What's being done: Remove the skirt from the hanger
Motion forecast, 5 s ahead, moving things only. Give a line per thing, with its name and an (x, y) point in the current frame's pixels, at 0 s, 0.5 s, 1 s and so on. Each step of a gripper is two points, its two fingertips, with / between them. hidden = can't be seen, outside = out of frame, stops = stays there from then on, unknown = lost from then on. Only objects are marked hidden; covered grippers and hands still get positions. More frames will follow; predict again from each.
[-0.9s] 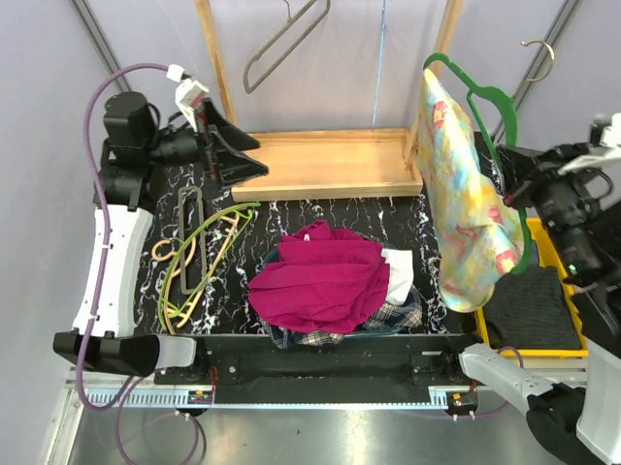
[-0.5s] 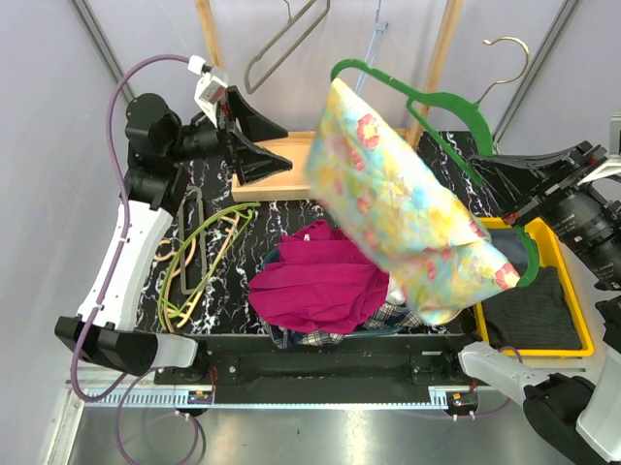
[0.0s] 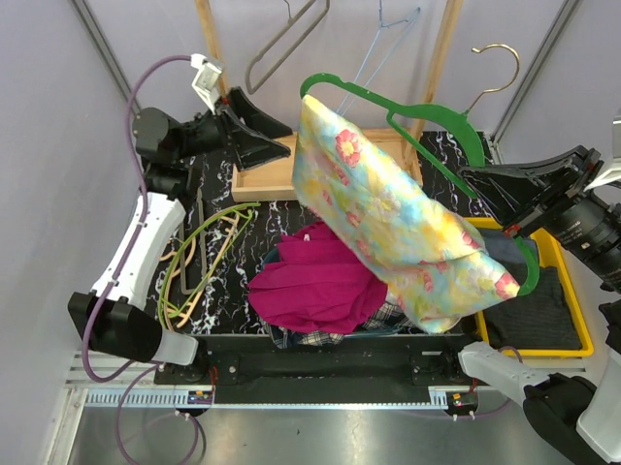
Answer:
floral pastel skirt: (396, 219) (391, 215) (385, 207) (382, 206) (342, 192) (248, 168) (297, 192) (337, 252) (357, 284) (351, 282) (349, 283)
green hanger with gold hook: (432, 163) (430, 152) (429, 149) (427, 146) (442, 151) (524, 168) (554, 154) (550, 129) (482, 123) (320, 157) (228, 180)
robot's left gripper: (292, 131)/(290, 148) (294, 135)/(288, 152) (279, 122)/(275, 137) (305, 146)/(300, 157) (298, 133)/(298, 133) (209, 64)/(209, 64) (302, 133)/(302, 133) (315, 243)/(315, 243) (299, 245)/(306, 279) (159, 120)/(206, 145) (141, 143)/(192, 160)
robot's right gripper: (462, 163)/(462, 163) (466, 153)/(466, 153) (467, 150)/(467, 150) (462, 146)/(462, 146) (460, 146)/(460, 146) (544, 171)/(544, 171) (577, 162)/(577, 162) (605, 142)/(605, 142) (532, 125)/(532, 125) (368, 122)/(368, 122) (236, 179)/(236, 179)

